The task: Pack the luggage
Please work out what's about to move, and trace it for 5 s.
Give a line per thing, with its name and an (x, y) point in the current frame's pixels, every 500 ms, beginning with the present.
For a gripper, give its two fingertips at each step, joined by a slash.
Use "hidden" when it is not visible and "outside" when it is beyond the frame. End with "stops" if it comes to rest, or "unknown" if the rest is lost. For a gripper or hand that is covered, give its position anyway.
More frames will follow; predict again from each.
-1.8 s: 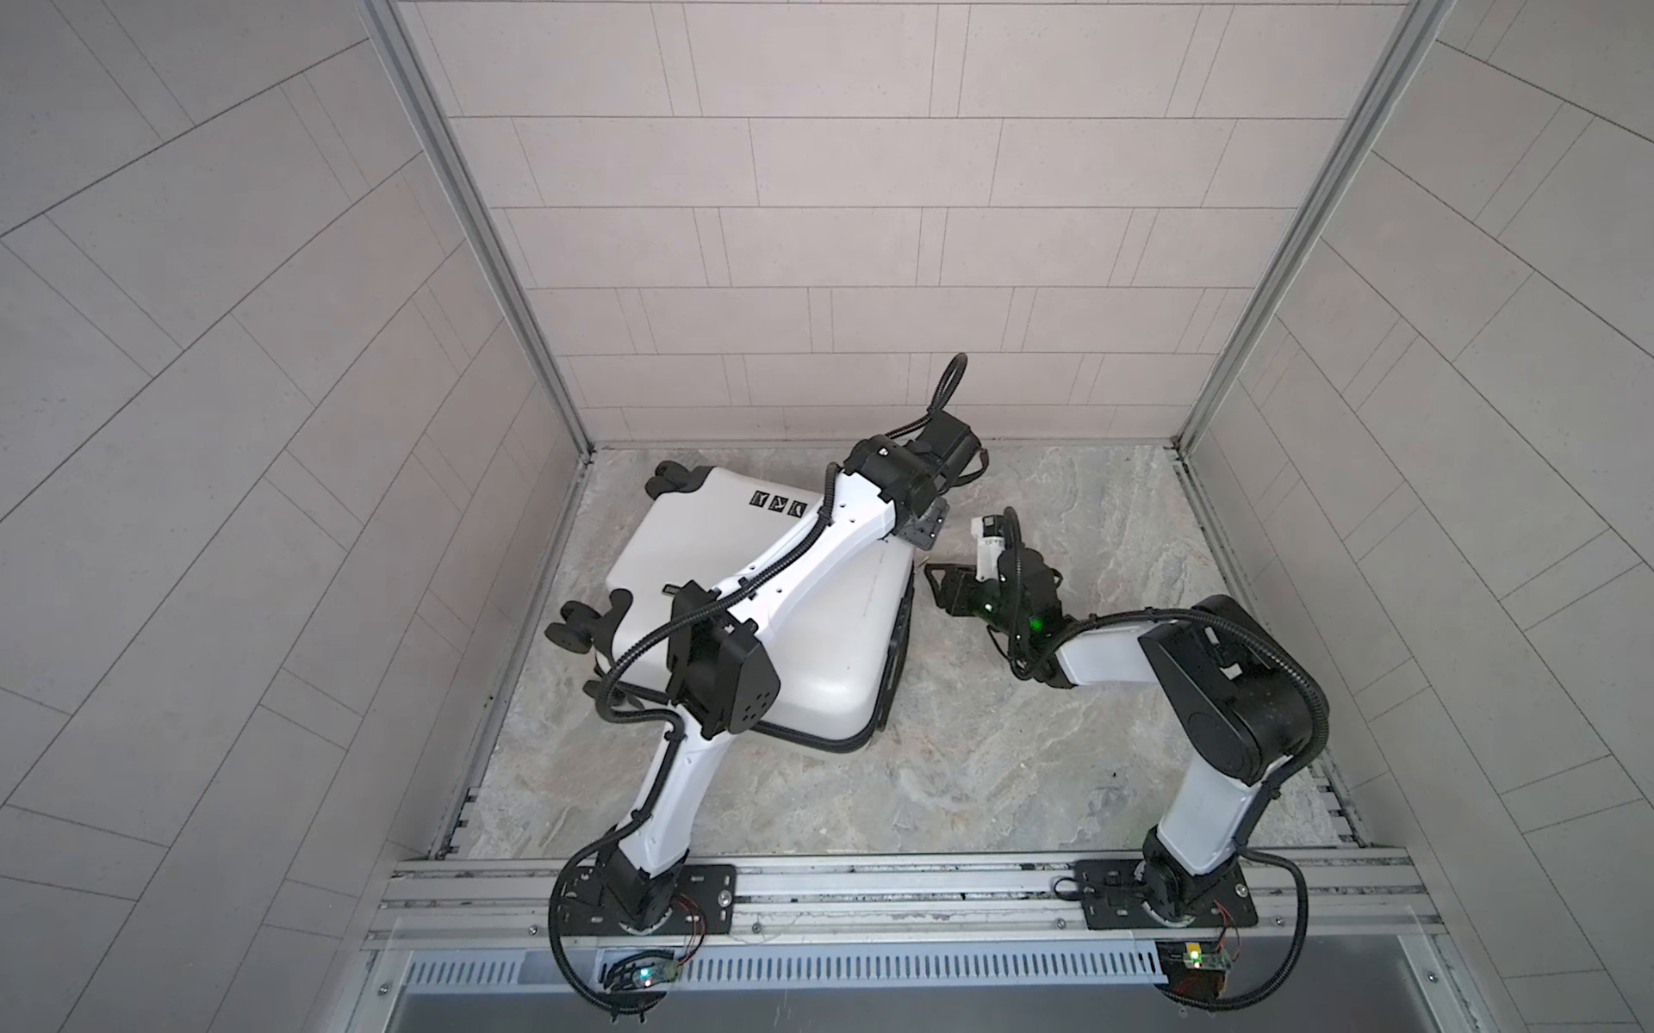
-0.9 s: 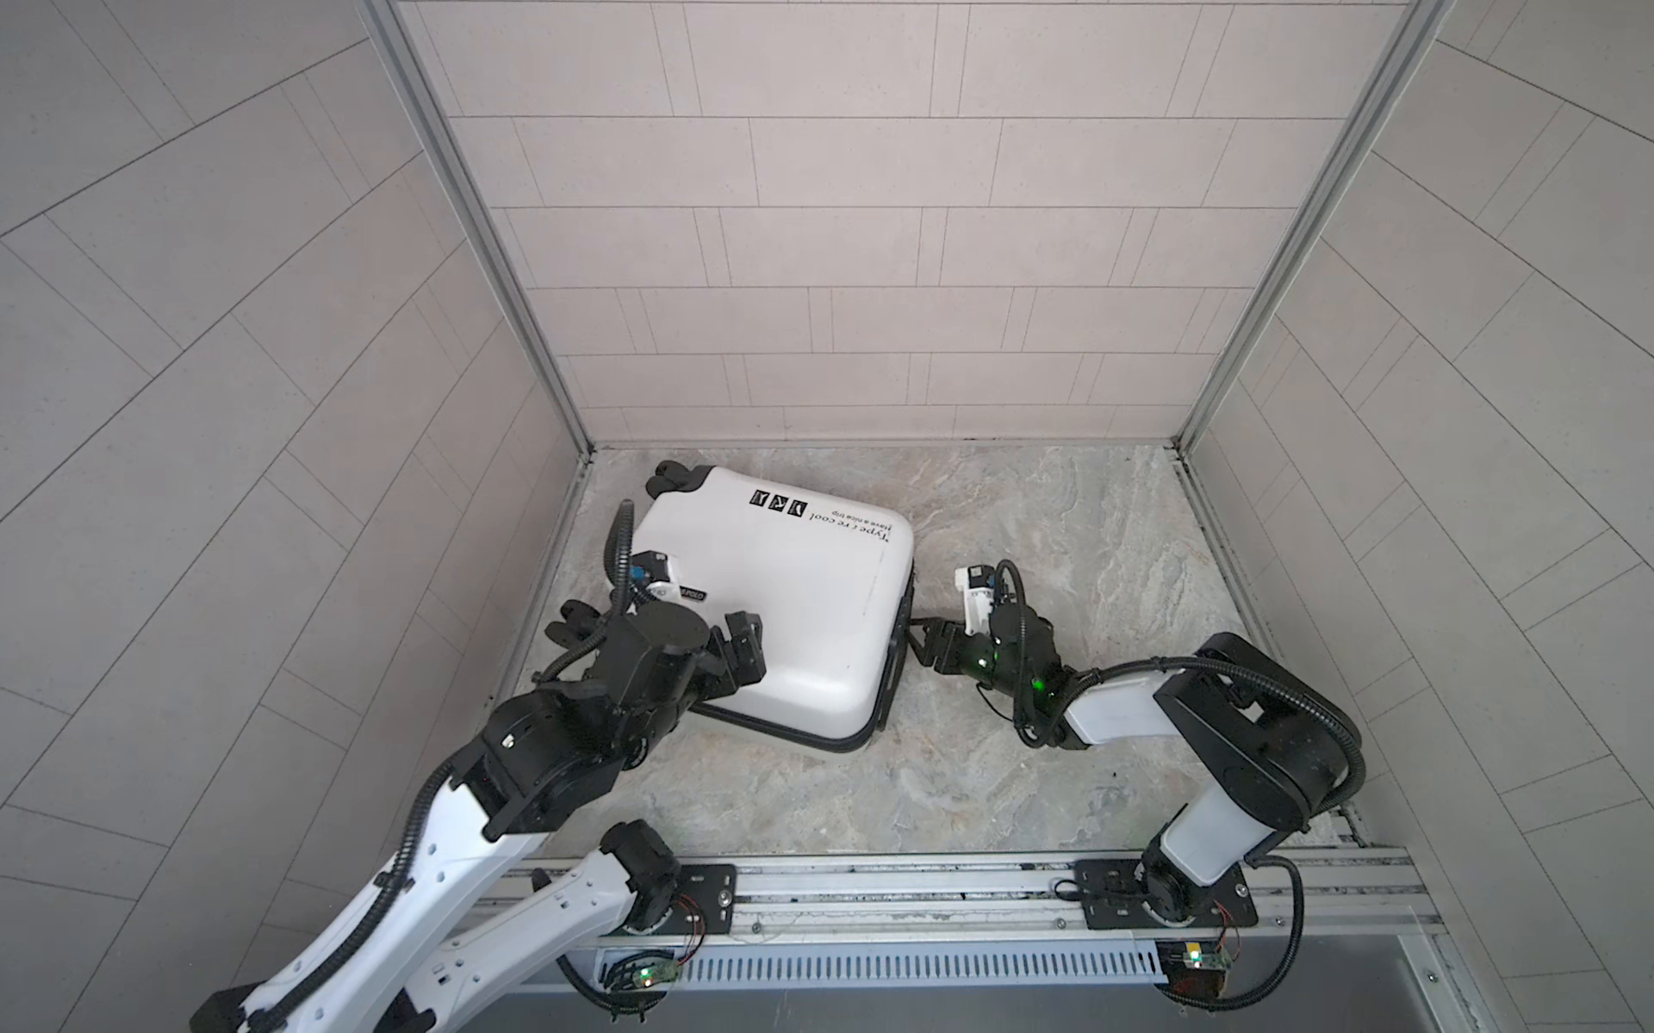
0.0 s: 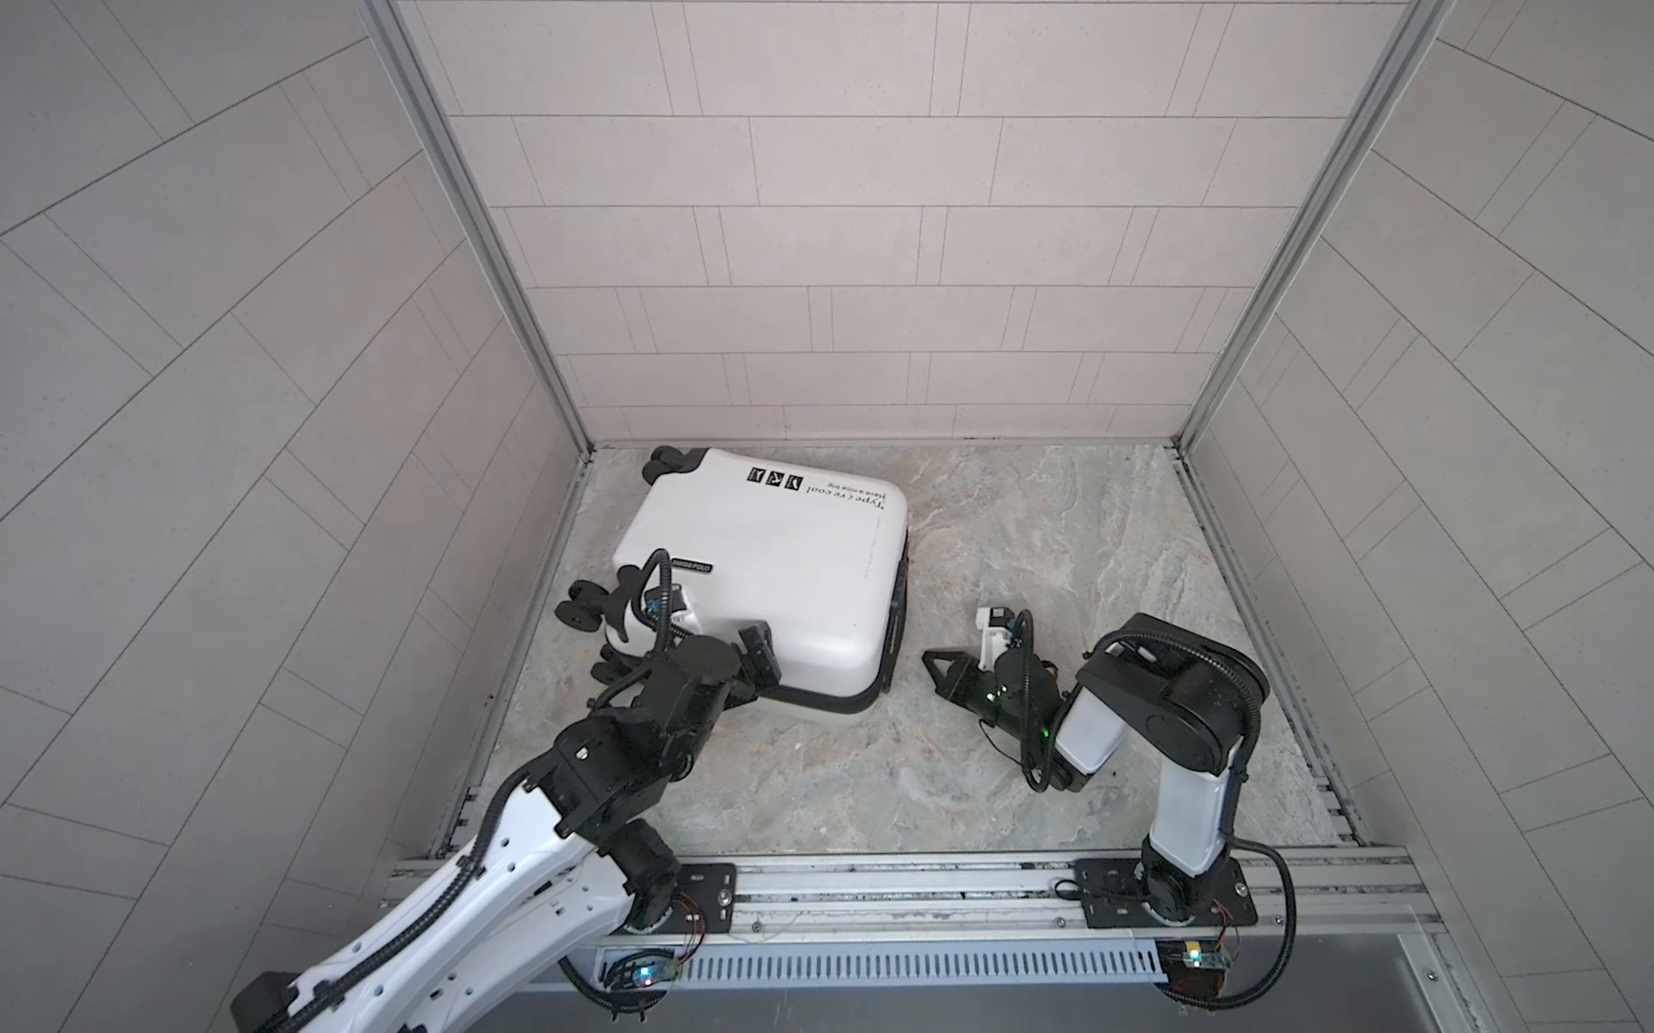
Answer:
white hard-shell suitcase: (760, 573) (781, 545) (786, 540) (786, 540) (786, 540) (791, 544) (812, 545) (823, 547) stops
left gripper: (749, 628)/(768, 628) (795, 612)/(813, 612) (783, 595)/(801, 595) (770, 585)/(788, 587) (762, 582)/(782, 585) (756, 581)/(777, 586) (744, 554)/(765, 559) (740, 529)/(760, 536) (718, 555)/(736, 567) (690, 594)/(707, 610) (685, 563)/(699, 581)
right gripper: (923, 653)/(925, 664) (923, 671)/(923, 683) (956, 581)/(958, 598) (935, 562)/(940, 574) (924, 554)/(928, 566) (926, 558)/(929, 569) (934, 591)/(937, 604) (929, 632)/(930, 647) (938, 578)/(940, 593) (951, 501)/(955, 514) (938, 474)/(945, 487)

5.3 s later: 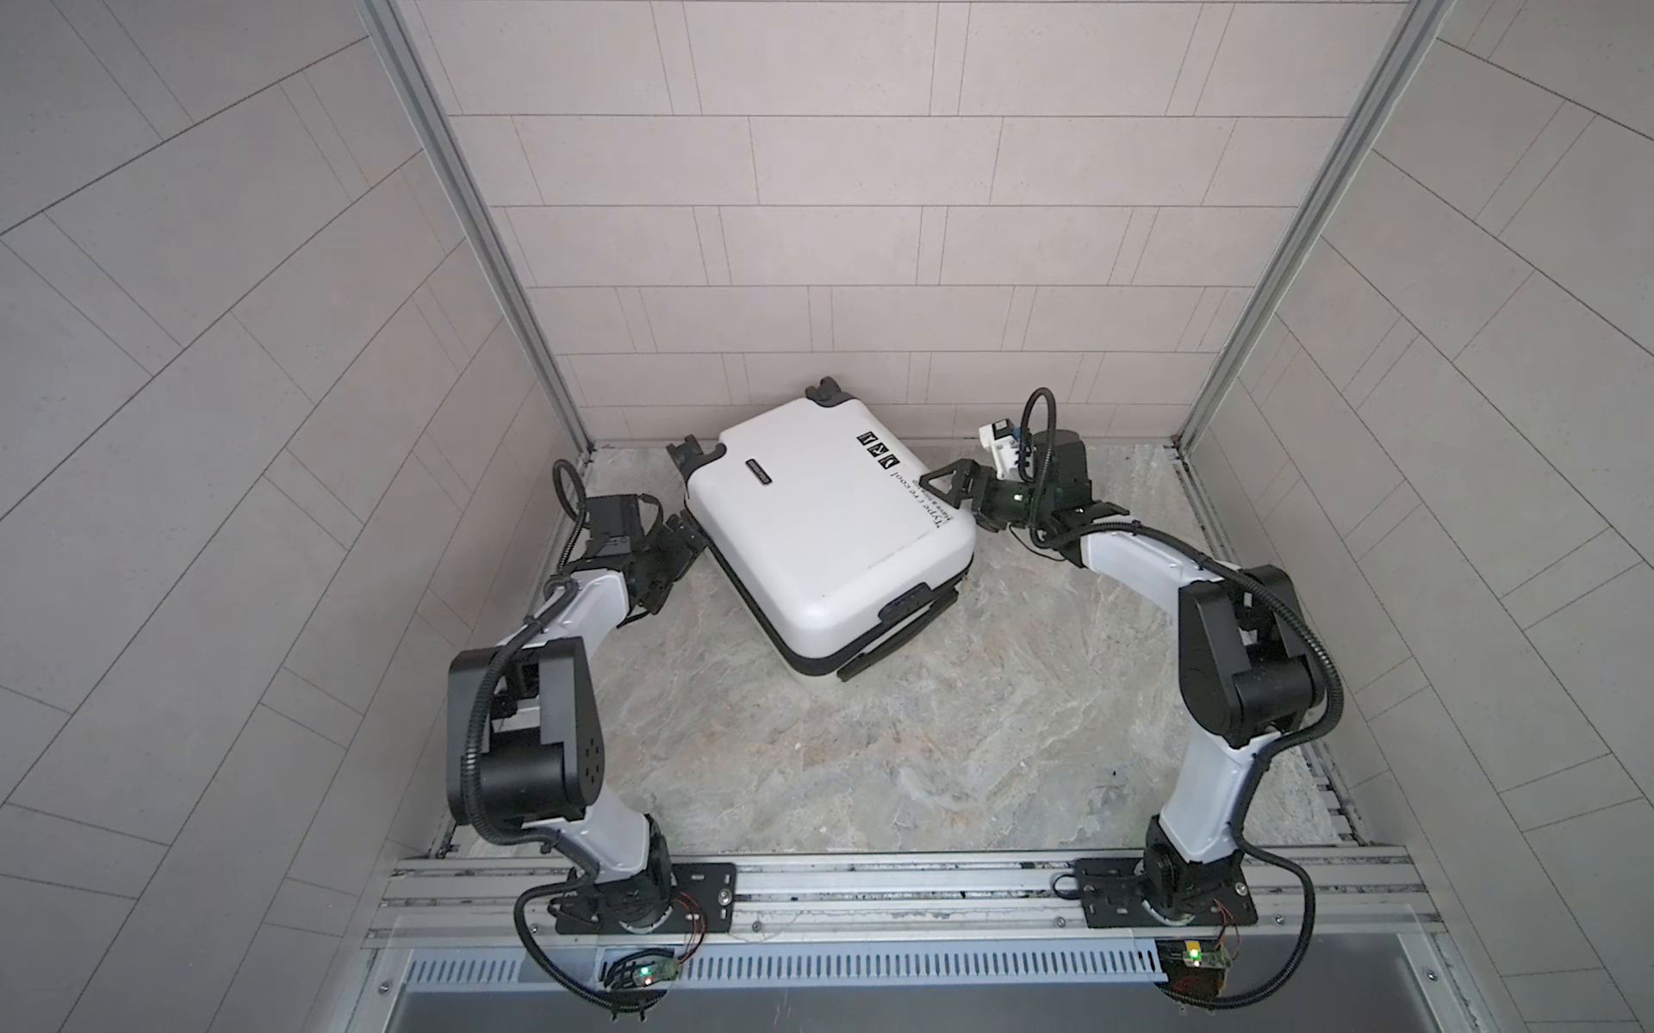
white hard-shell suitcase: (830, 532) (844, 526) (867, 519) (884, 514) stops
left gripper: (690, 516)/(703, 535) (713, 493)/(728, 512) (749, 467)/(763, 488) (747, 465)/(768, 493) (739, 575)/(758, 582) (799, 646)/(818, 649) (829, 647)/(845, 649) (828, 638)/(842, 641) (827, 630)/(840, 633) stops
right gripper: (920, 478)/(928, 491) (924, 516)/(932, 530) (928, 558)/(936, 573) (933, 560)/(941, 573) (967, 570)/(972, 584) (997, 587)/(1002, 604) (981, 628)/(986, 648) (964, 655)/(969, 674) (946, 682)/(951, 700) (918, 674)/(923, 691) (911, 666)/(916, 679)

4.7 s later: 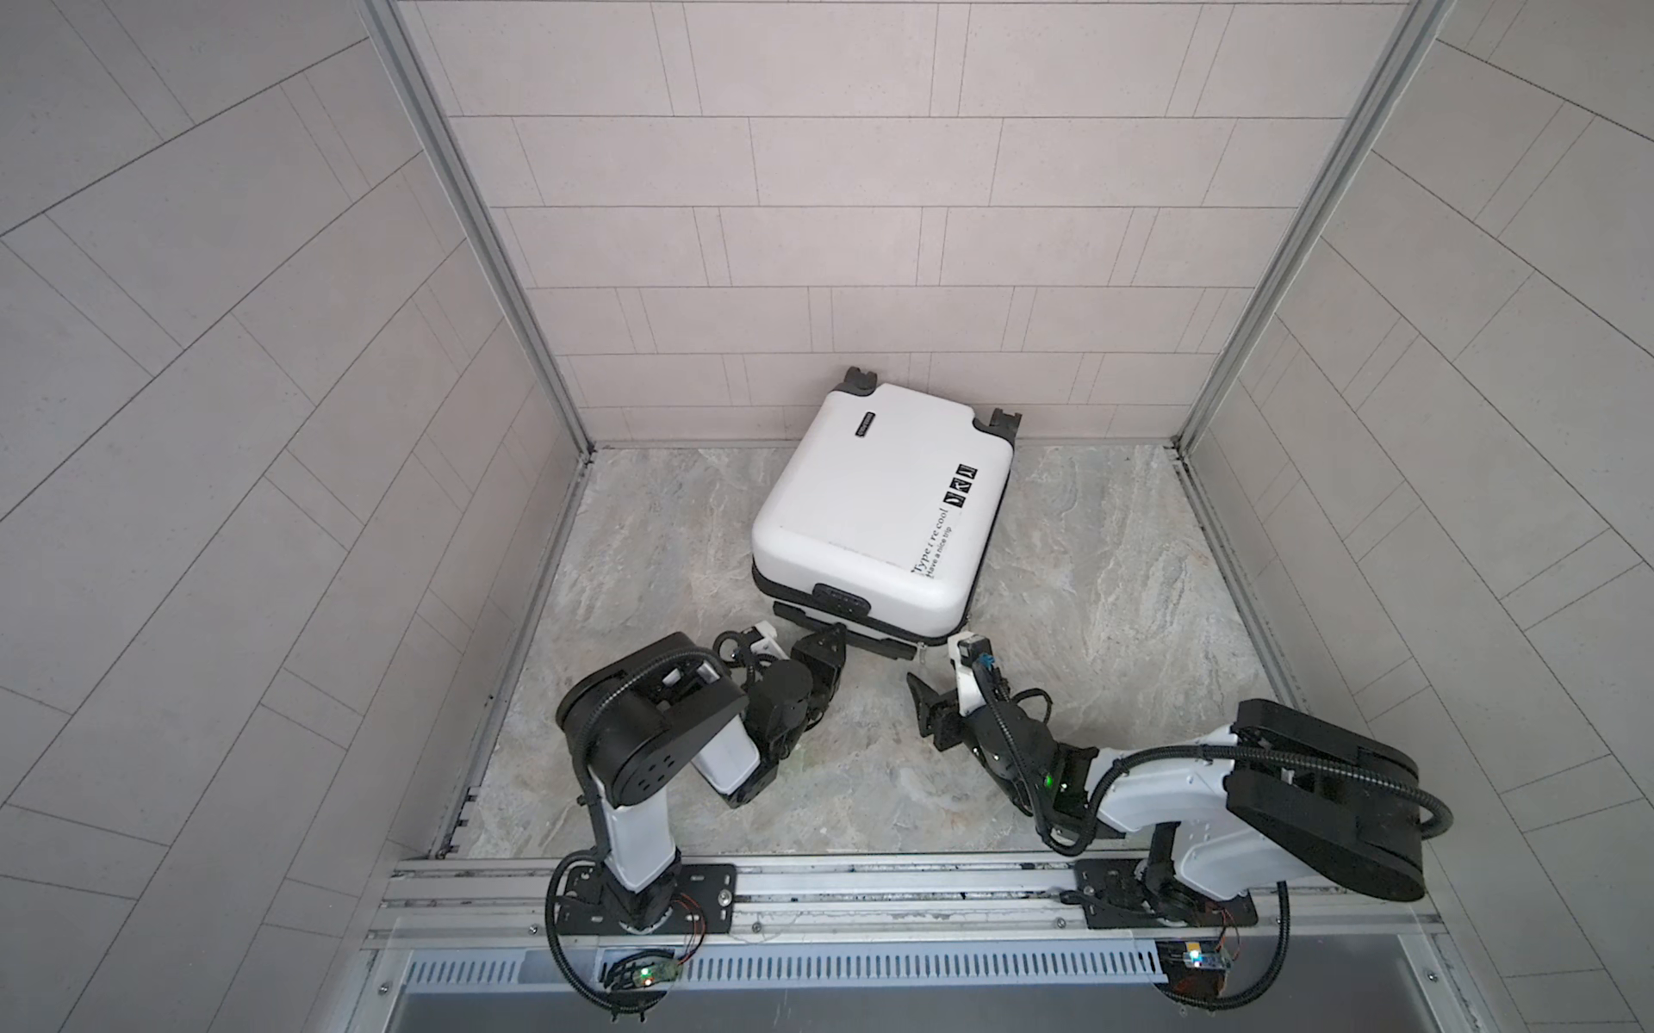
right gripper: (907, 671)/(912, 687) (913, 662)/(919, 674) (918, 651)/(925, 660) (920, 644)/(928, 652) (920, 646)/(928, 654) (919, 651)/(927, 657) (912, 651)/(923, 651) (909, 647)/(922, 641) (914, 644)/(927, 639) (920, 643)/(932, 639) (935, 641)/(944, 643)

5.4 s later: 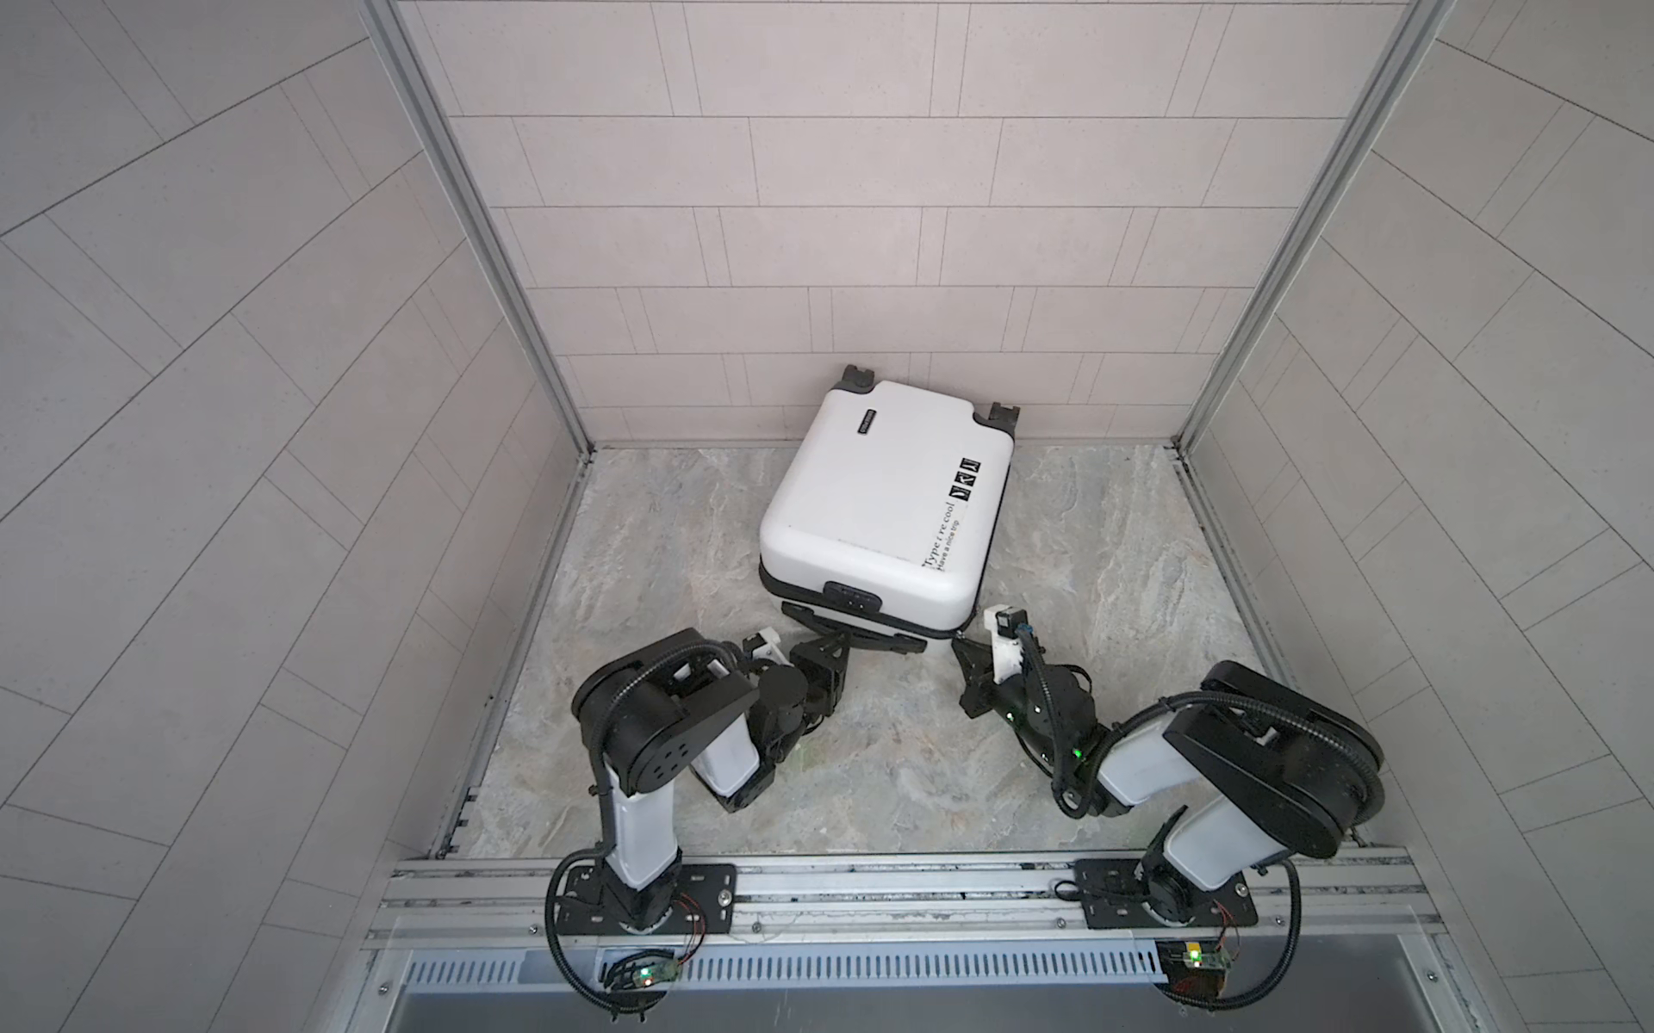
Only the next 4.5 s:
left gripper: (837, 633)/(850, 635) (831, 628)/(845, 630) (824, 622)/(840, 625) (817, 632)/(838, 638) (792, 607)/(814, 609) (762, 557)/(779, 559) (692, 591)/(729, 596) (667, 616)/(715, 617) (669, 589)/(717, 586) (667, 581)/(716, 576)
right gripper: (951, 635)/(959, 640) (967, 630)/(974, 639) (982, 625)/(990, 638) (1017, 611)/(1022, 631) (1044, 593)/(1045, 620) (1060, 545)/(1054, 576) (1087, 580)/(1146, 603) (1080, 605)/(1184, 616) (1070, 590)/(1175, 599) (1070, 586)/(1176, 597)

